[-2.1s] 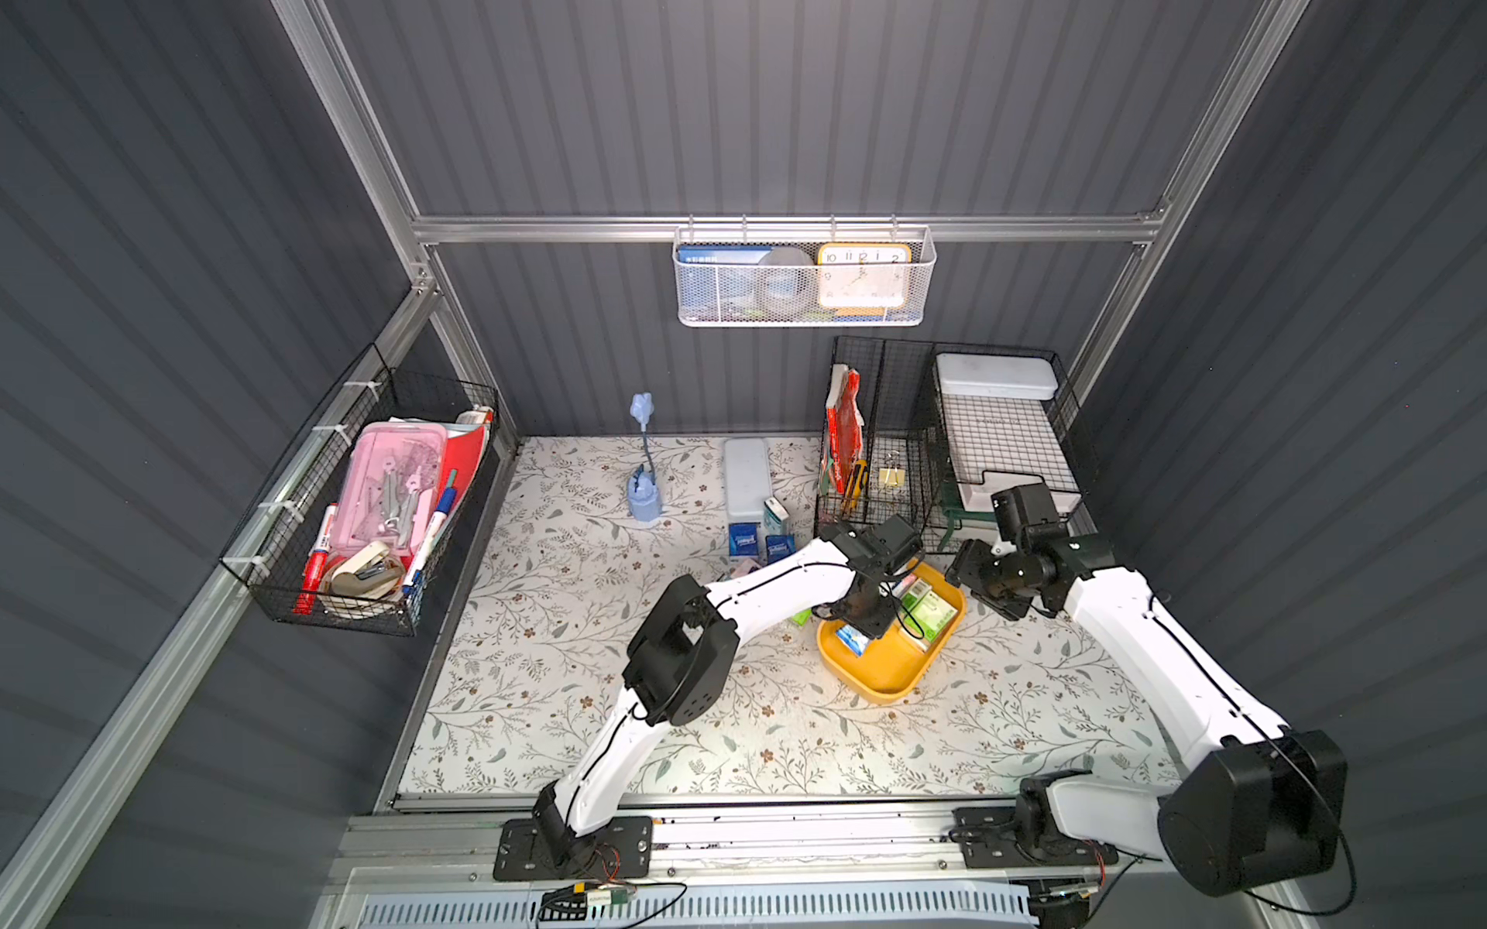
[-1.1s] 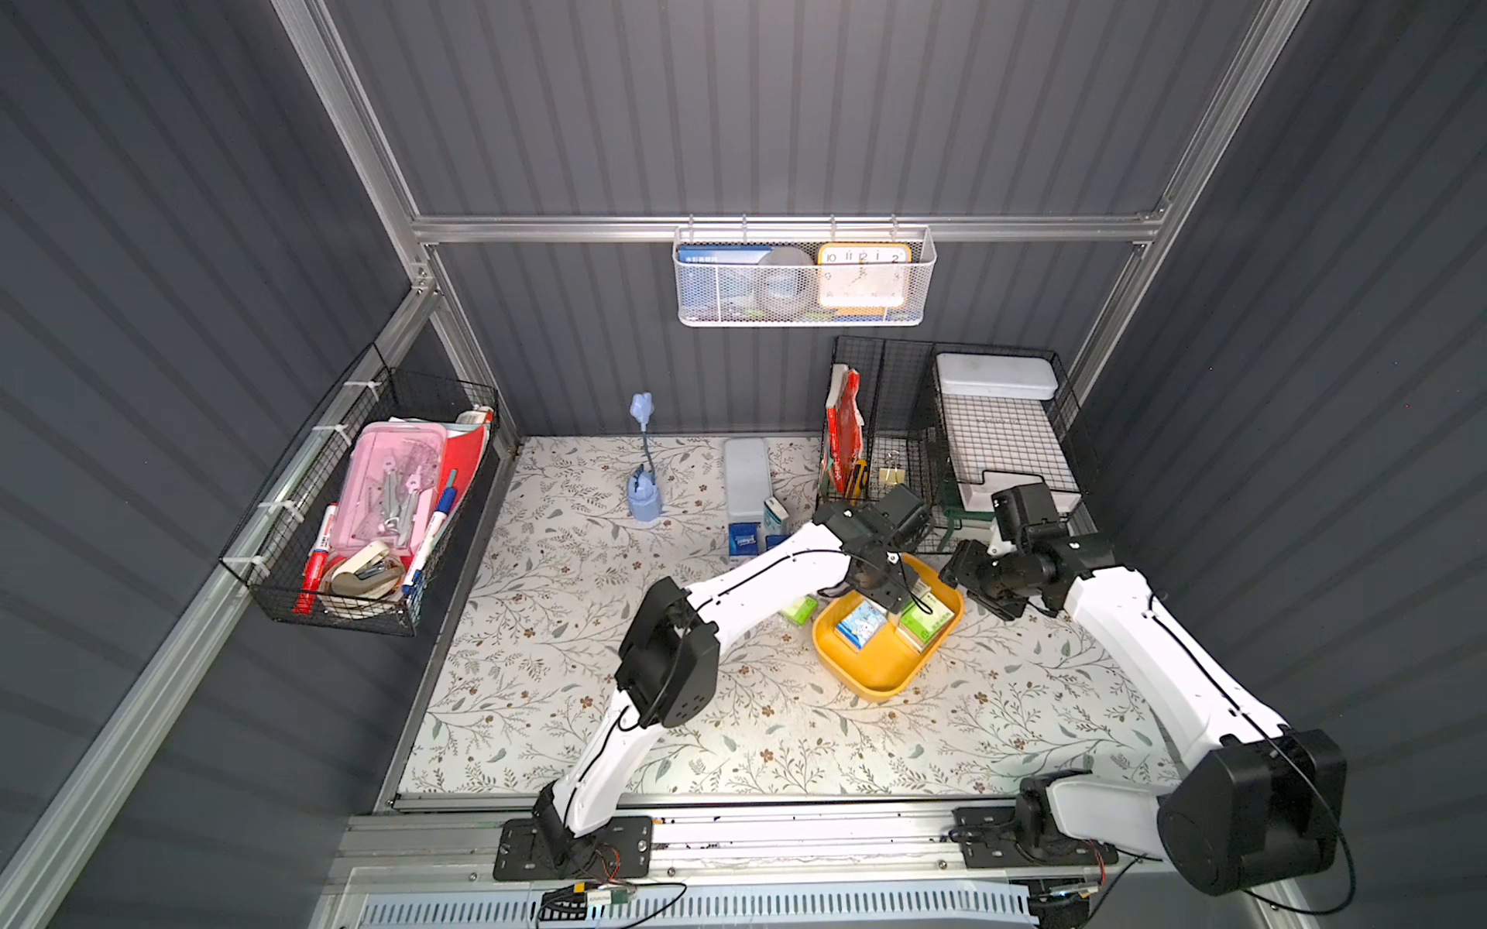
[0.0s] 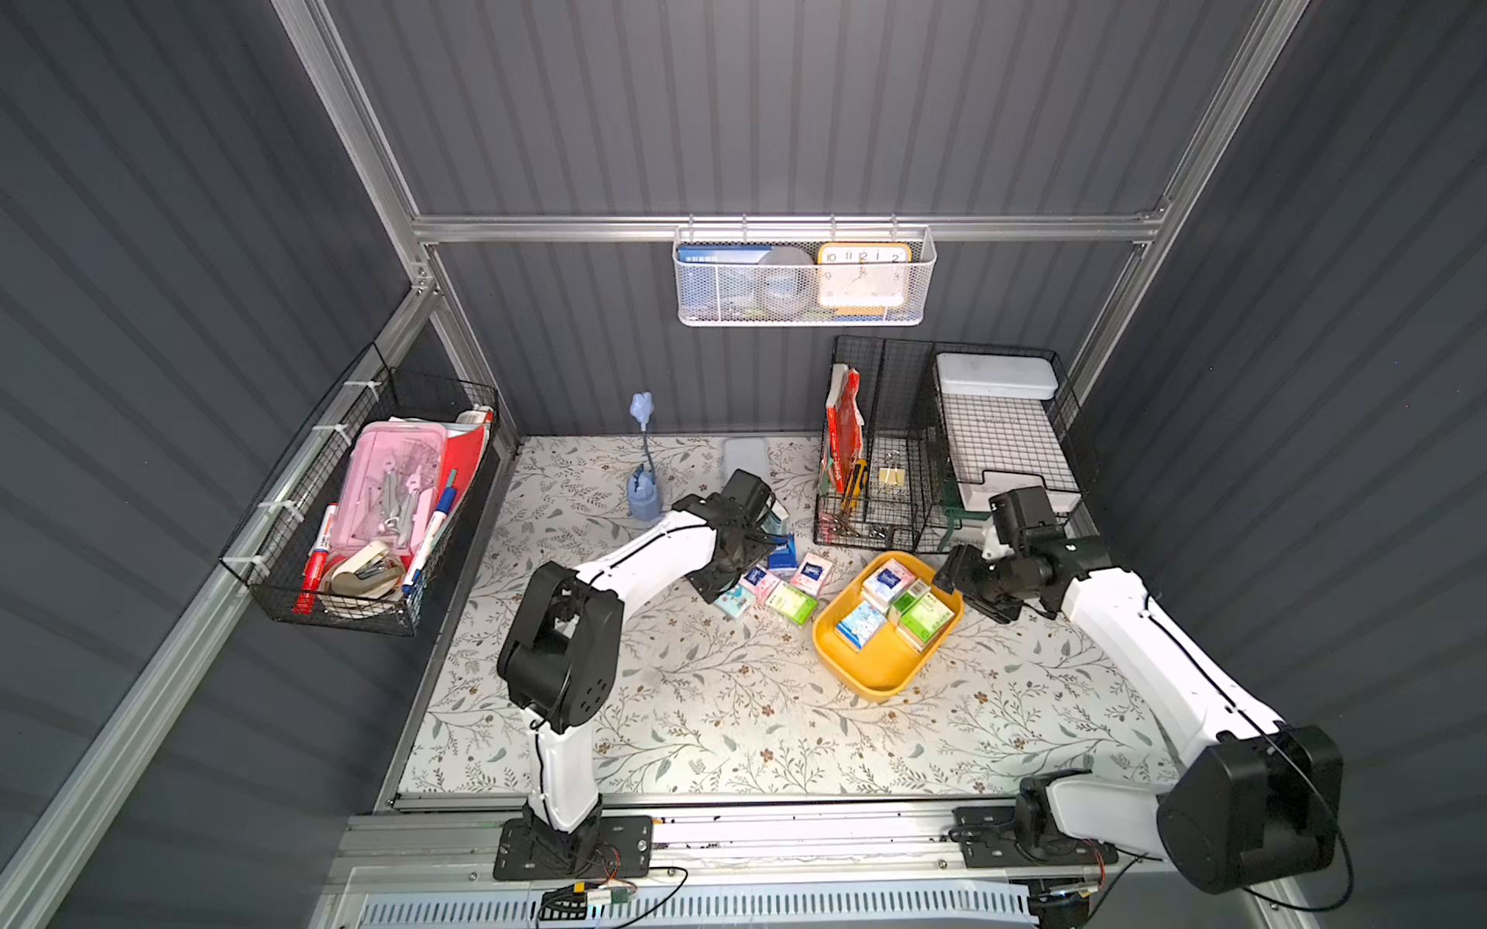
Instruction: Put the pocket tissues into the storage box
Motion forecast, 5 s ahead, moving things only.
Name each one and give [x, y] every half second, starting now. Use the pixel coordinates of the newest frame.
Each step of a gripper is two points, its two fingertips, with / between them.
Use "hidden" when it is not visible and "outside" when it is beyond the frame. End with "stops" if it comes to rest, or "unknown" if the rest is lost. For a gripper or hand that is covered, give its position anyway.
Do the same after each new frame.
teal tissue pack: [730, 597] [730, 597] [730, 597] [730, 597] [730, 597] [730, 597] [728, 596] [745, 580] [816, 580] [859, 611] [856, 617]
robot's left gripper: [715, 587]/[756, 552] [713, 605]/[749, 574] [715, 609]/[749, 581] [709, 614]/[742, 587] [712, 612]/[745, 587] [716, 608]/[743, 586] [718, 606]/[739, 591] [714, 584]/[735, 573] [830, 557]/[853, 559] [855, 606]/[873, 617] [847, 595]/[882, 621]
robot's right gripper: [935, 578]/[967, 594] [935, 580]/[967, 596] [934, 581]/[966, 597] [933, 581]/[965, 598] [933, 581]/[965, 598] [933, 582]/[965, 598] [934, 583]/[966, 599] [933, 581]/[965, 598] [950, 573]/[982, 594] [971, 576]/[1002, 599] [969, 576]/[1000, 599]

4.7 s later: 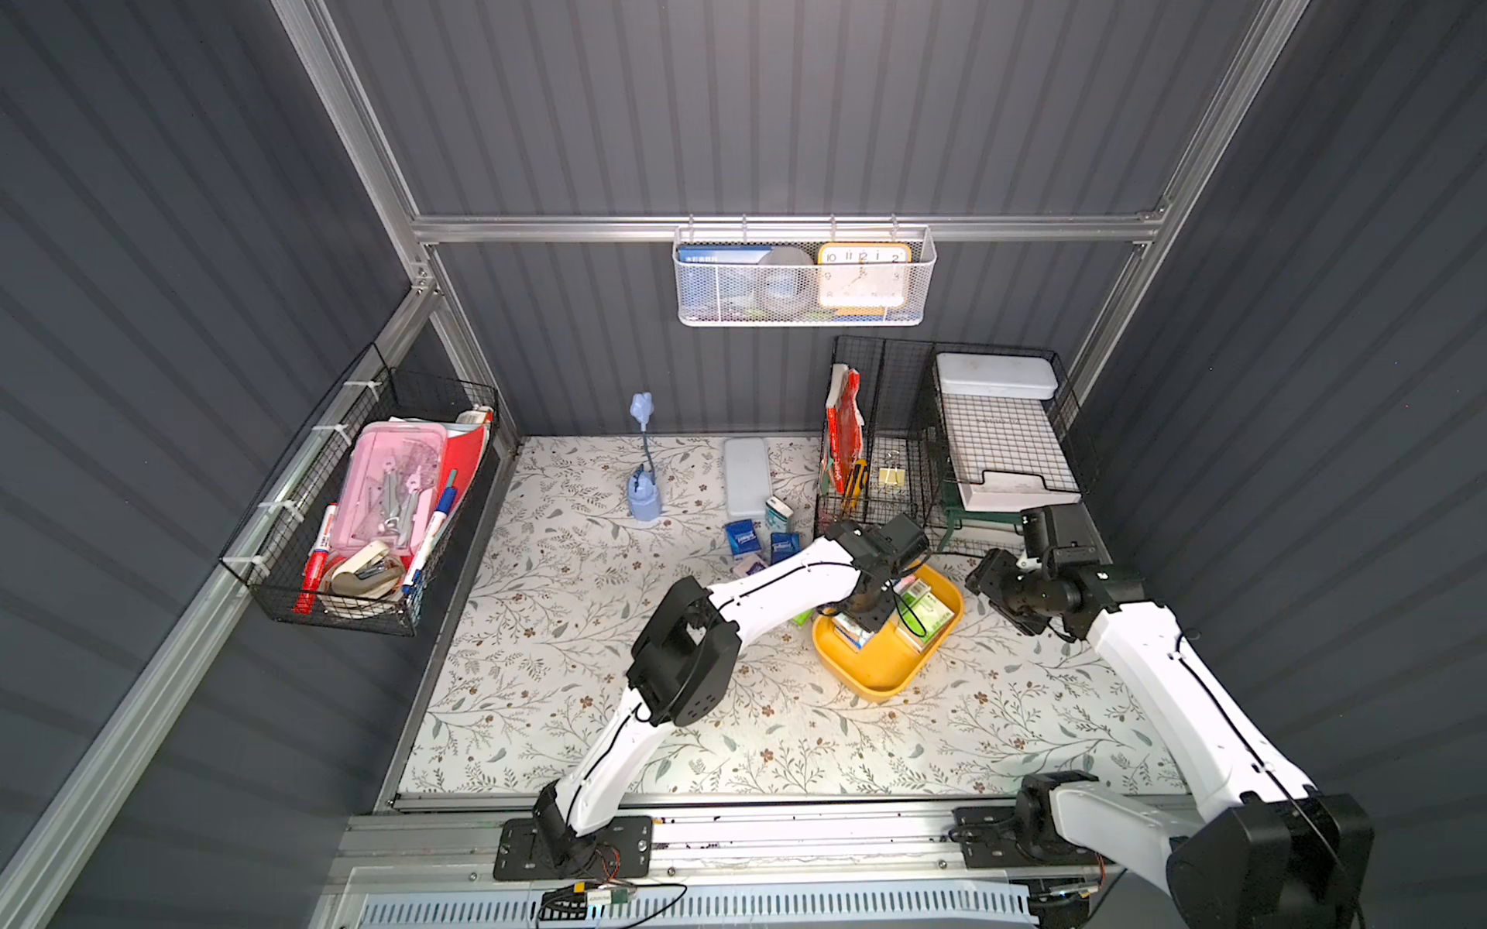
pink tissue pack: [757, 576] [757, 576] [757, 576] [757, 576] [757, 576] [757, 576] [759, 578] [759, 575] [757, 567] [843, 583] [885, 643]
robot's left gripper: [853, 606]/[872, 619] [850, 587]/[889, 614] [783, 534]/[831, 532] [729, 564]/[776, 535] [735, 581]/[769, 546] [739, 592]/[769, 564] [747, 585]/[766, 568] [748, 581]/[762, 571] [750, 557]/[768, 553] [845, 565]/[865, 569] [886, 625]/[904, 637]

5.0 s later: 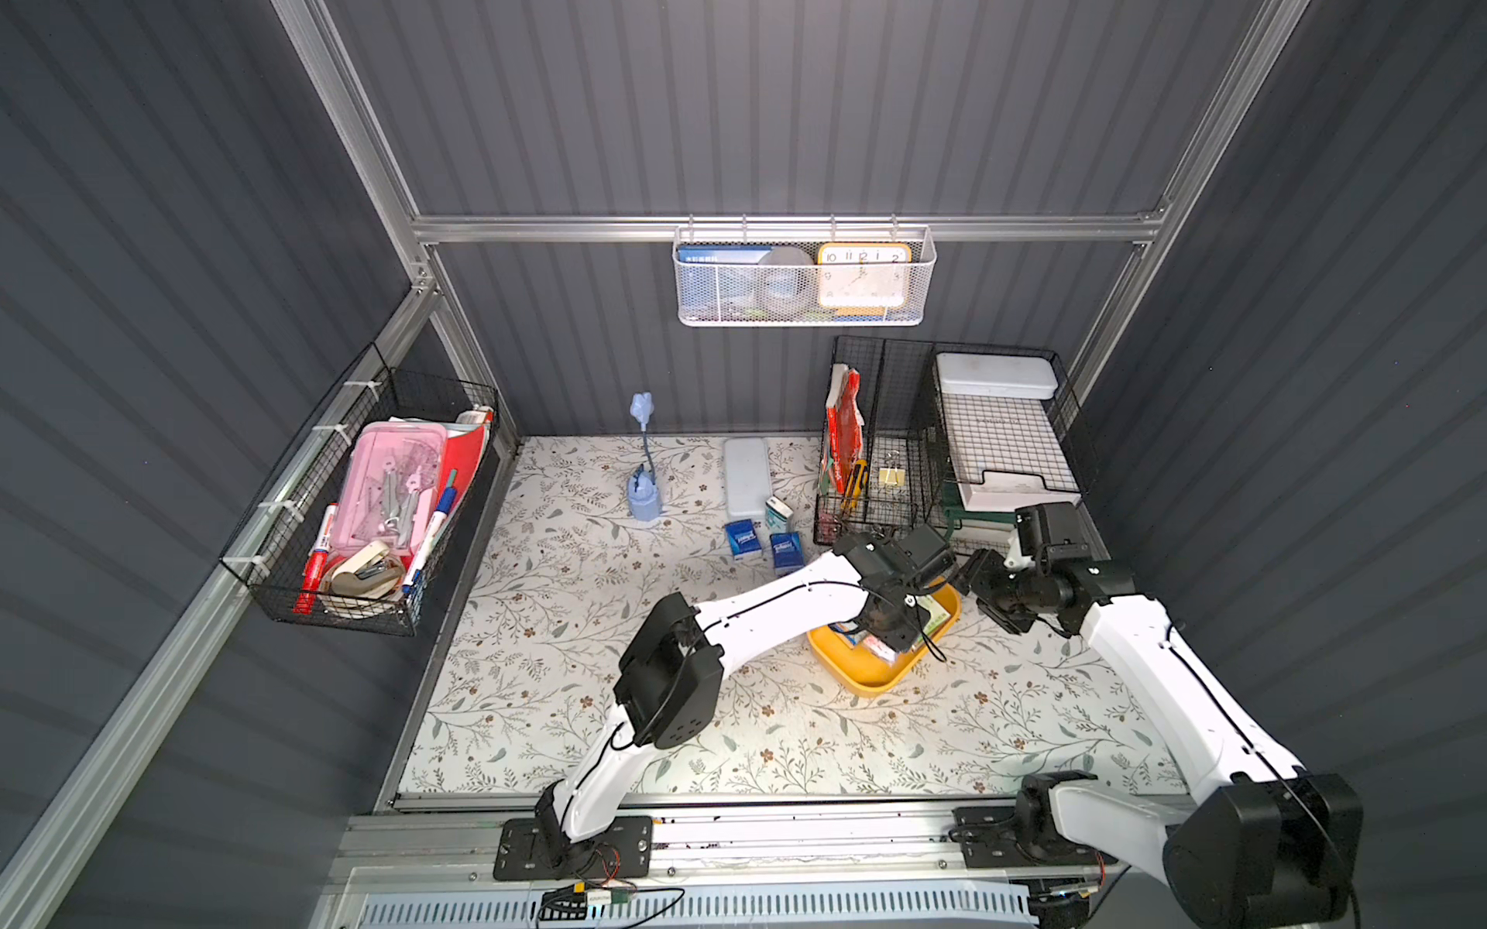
green tissue pack: hidden hidden hidden [792, 602] [792, 602] [792, 602] [793, 602] [795, 603] [795, 602] [791, 583] [827, 582]
robot's left gripper: [886, 625]/[904, 637] [881, 634]/[906, 655] [874, 612]/[915, 645] [783, 545]/[833, 562] [751, 589]/[790, 569] [771, 606]/[798, 574] [774, 617]/[800, 586] [778, 616]/[800, 592] [781, 612]/[796, 597] [775, 581]/[796, 574] [811, 555]/[831, 561]

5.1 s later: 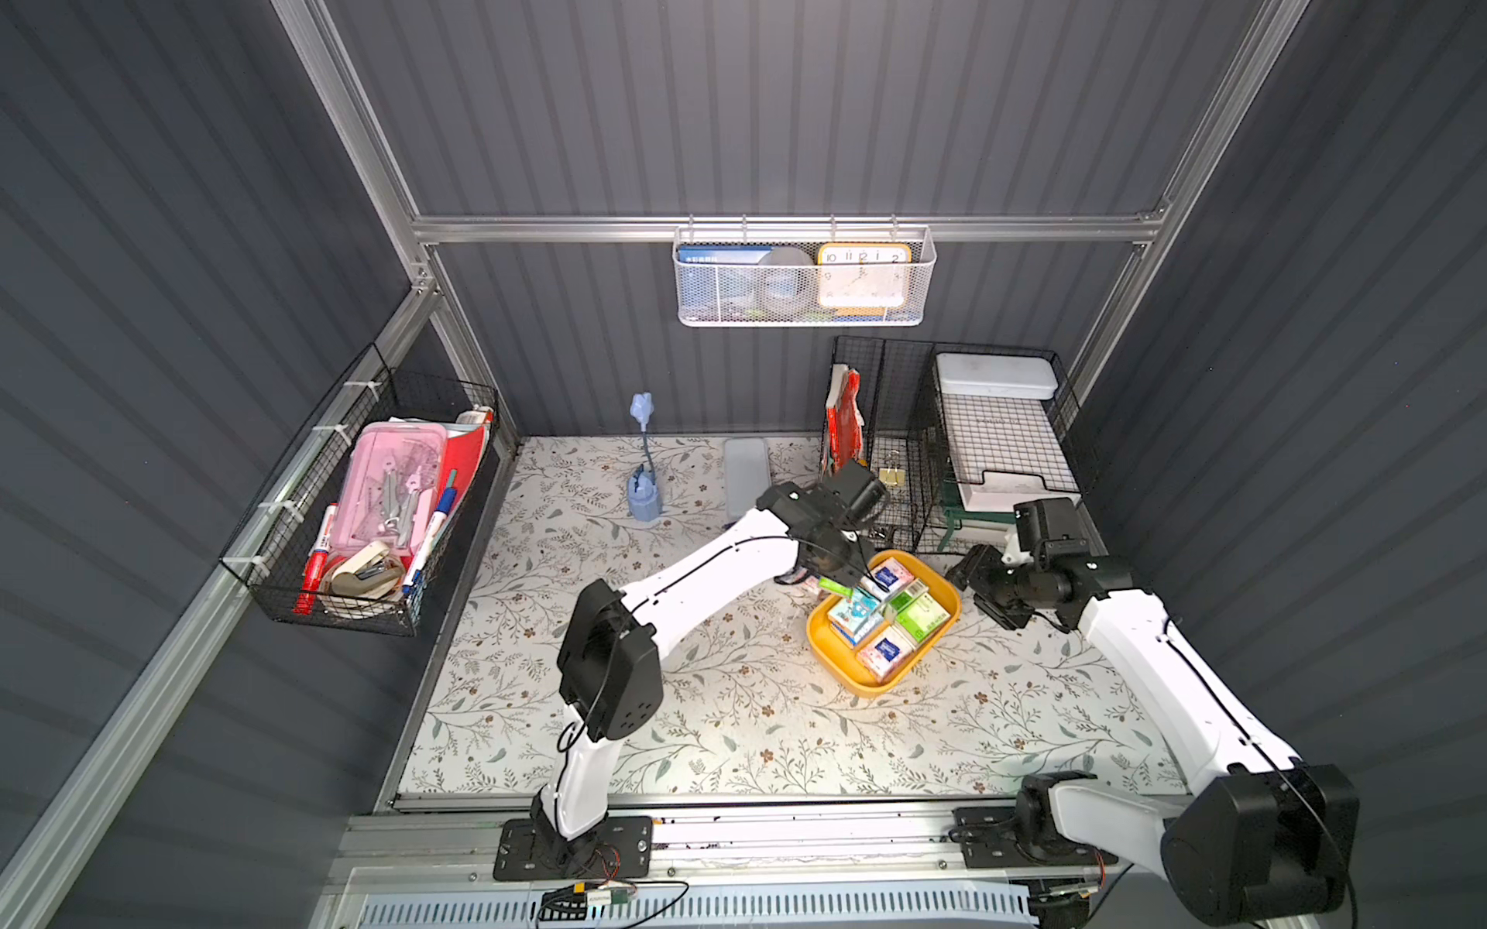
green tissue pack: [836, 583] [874, 625] [876, 646] [878, 645] [878, 643] [879, 643] [884, 645] [891, 649] stops
robot's left gripper: [836, 561]/[855, 569] [882, 608]/[897, 622] [877, 627]/[901, 652] [873, 596]/[917, 632] [813, 532]/[847, 549] [804, 560]/[837, 575] [801, 569]/[841, 587] [815, 575]/[841, 586] [818, 577]/[842, 587] [814, 565]/[836, 573] [833, 540]/[857, 549]

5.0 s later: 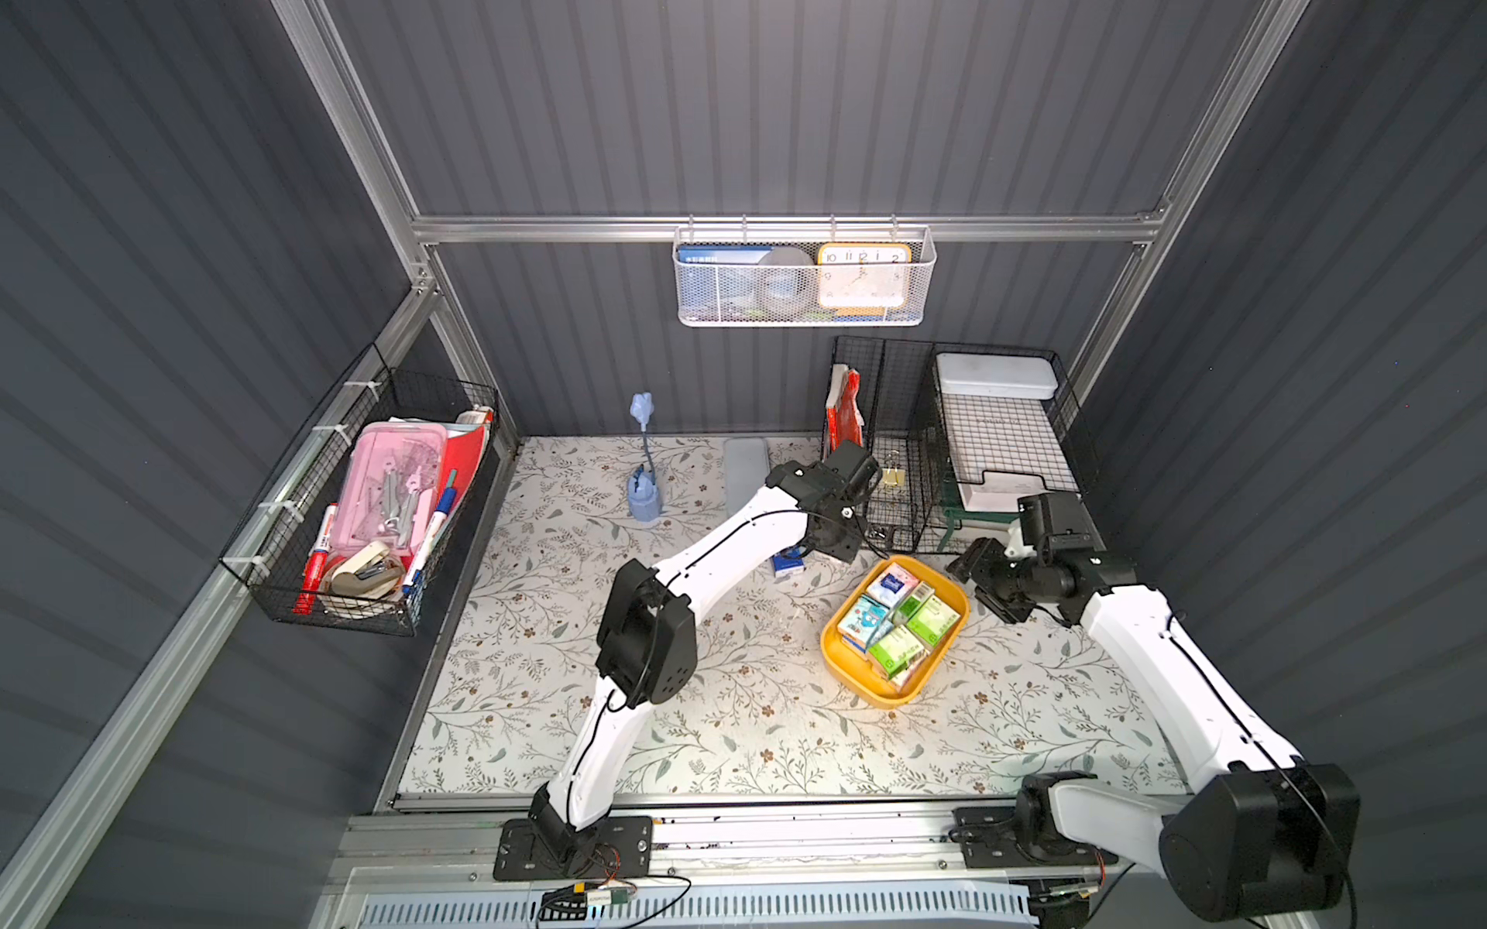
pink tissue pack: [832, 548] [895, 585] [905, 601] stops
robot's left gripper: [829, 540]/[852, 549] [900, 575]/[924, 585] [906, 599]/[931, 610] [895, 601]/[946, 624] [877, 527]/[921, 538] [765, 539]/[808, 541] [762, 551]/[803, 550] [763, 555]/[803, 552] [774, 559]/[797, 557] [769, 562]/[793, 563] [834, 599]/[859, 608]
robot's right gripper: [951, 566]/[977, 588] [953, 565]/[980, 588] [997, 575]/[1023, 605] [995, 573]/[1020, 602] [985, 573]/[1009, 601] [973, 573]/[998, 600] [968, 573]/[993, 600] [966, 572]/[991, 599] [964, 572]/[989, 598] stops

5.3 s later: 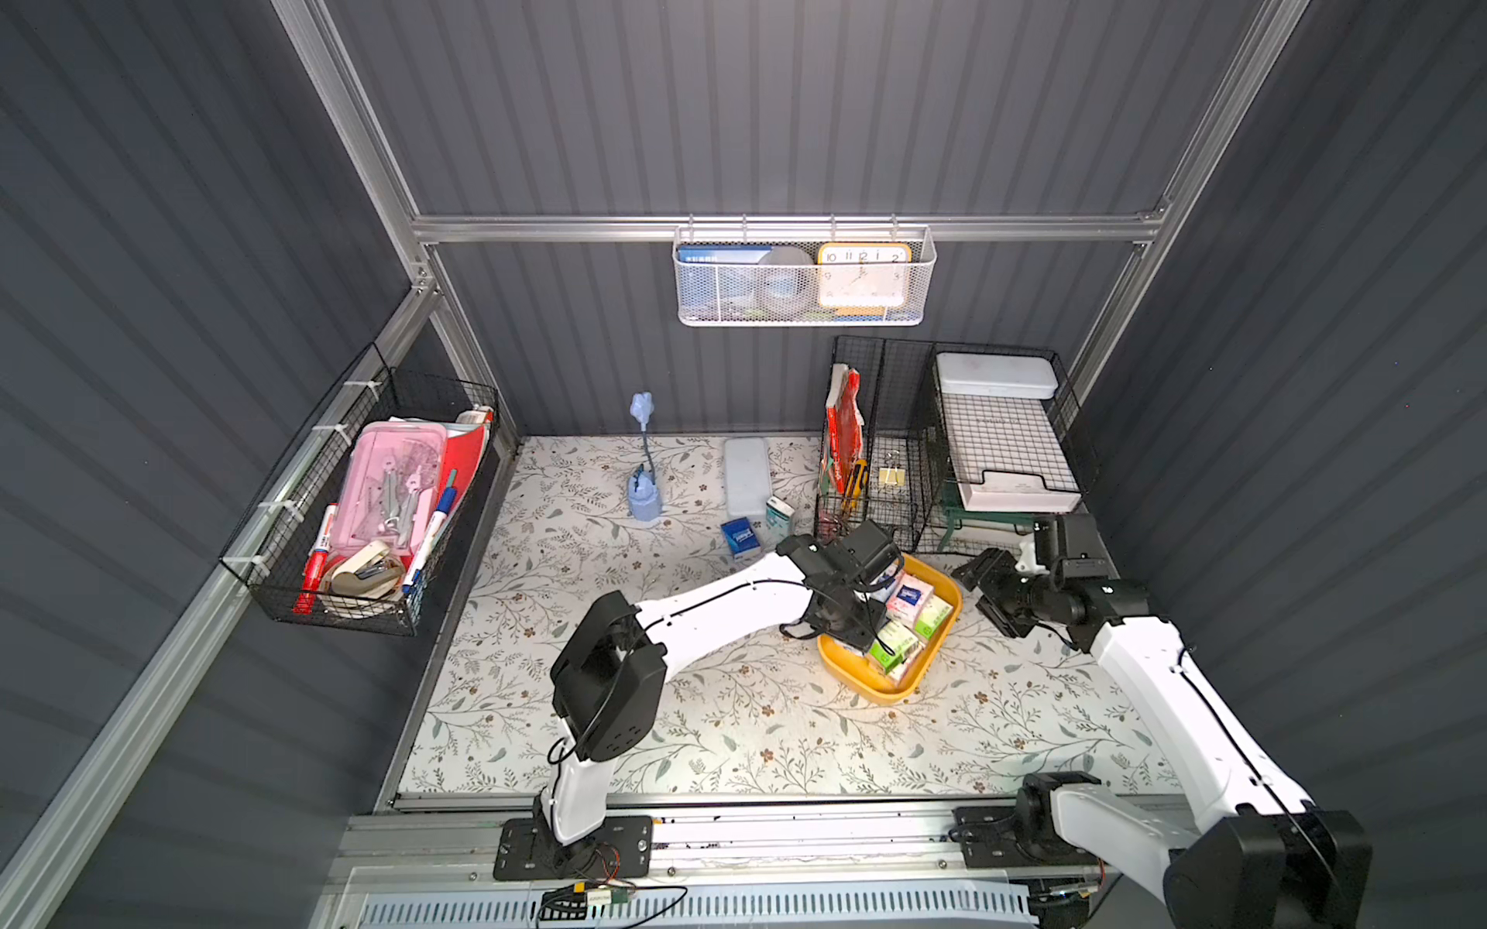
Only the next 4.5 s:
robot's left gripper: [847, 627]/[872, 638] [843, 631]/[875, 646] [837, 621]/[877, 640] [773, 550]/[819, 555] [711, 538]/[757, 531] [715, 548]/[757, 540] [720, 531]/[761, 522] [723, 539]/[751, 533] [720, 543]/[742, 539] [739, 528]/[764, 525]

